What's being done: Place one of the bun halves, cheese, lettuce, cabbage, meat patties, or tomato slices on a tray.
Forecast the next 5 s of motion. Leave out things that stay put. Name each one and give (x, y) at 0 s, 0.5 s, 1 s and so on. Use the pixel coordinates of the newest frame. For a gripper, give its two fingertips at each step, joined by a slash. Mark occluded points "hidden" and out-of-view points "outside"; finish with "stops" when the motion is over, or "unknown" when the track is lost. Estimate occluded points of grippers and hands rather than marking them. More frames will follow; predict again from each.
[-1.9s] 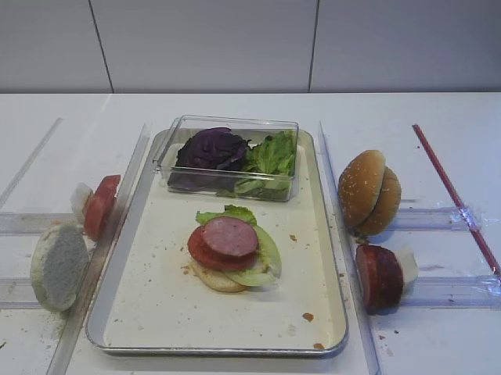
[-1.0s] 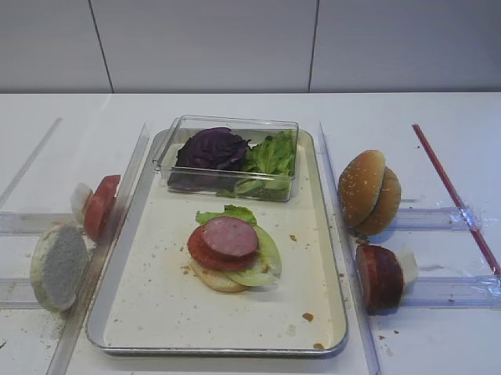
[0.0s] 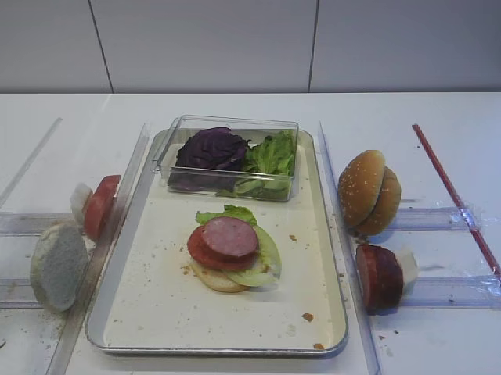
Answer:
purple cabbage leaf: (214, 148) (214, 148) (214, 148) (214, 148) (214, 148) (214, 148) (214, 148) (214, 146) (214, 139) (213, 130) (216, 123)
robot's left gripper: outside outside (43, 66)/(76, 66) (180, 97)/(209, 101) (195, 116)/(223, 119) (199, 146)/(225, 149) (206, 152)/(224, 154) (212, 154)/(213, 154) (211, 145)/(211, 145) (212, 123)/(212, 123) (209, 117)/(209, 117)

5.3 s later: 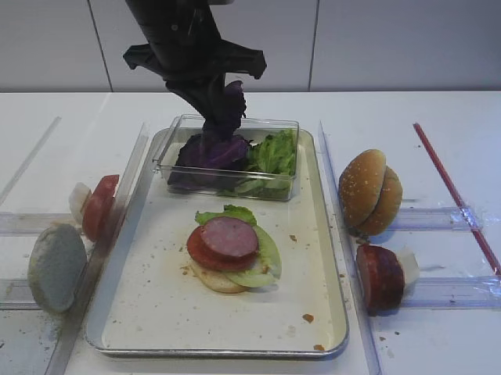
purple cabbage leaf: (222, 122) (225, 170) (224, 199) (222, 211) (224, 223) (226, 231) (228, 235) stops
robot's left gripper: (219, 118)/(219, 118) (212, 177)/(212, 177) (217, 197)/(217, 197) (219, 221)/(219, 221) (223, 226)/(226, 227) (207, 221)/(244, 233) (205, 220)/(246, 234) (211, 210)/(253, 221) (190, 179)/(233, 186) (102, 117)/(146, 120) outside/(38, 119)

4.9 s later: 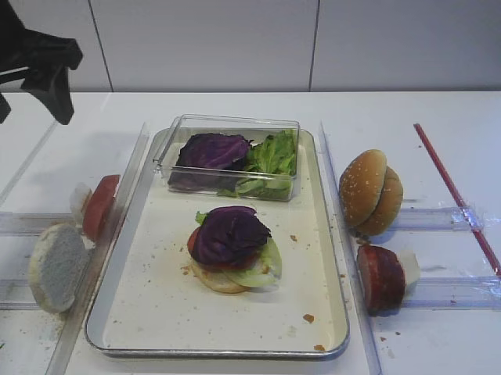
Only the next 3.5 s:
robot's left gripper: (7, 119)/(55, 119) outside/(15, 113) outside outside outside outside outside outside

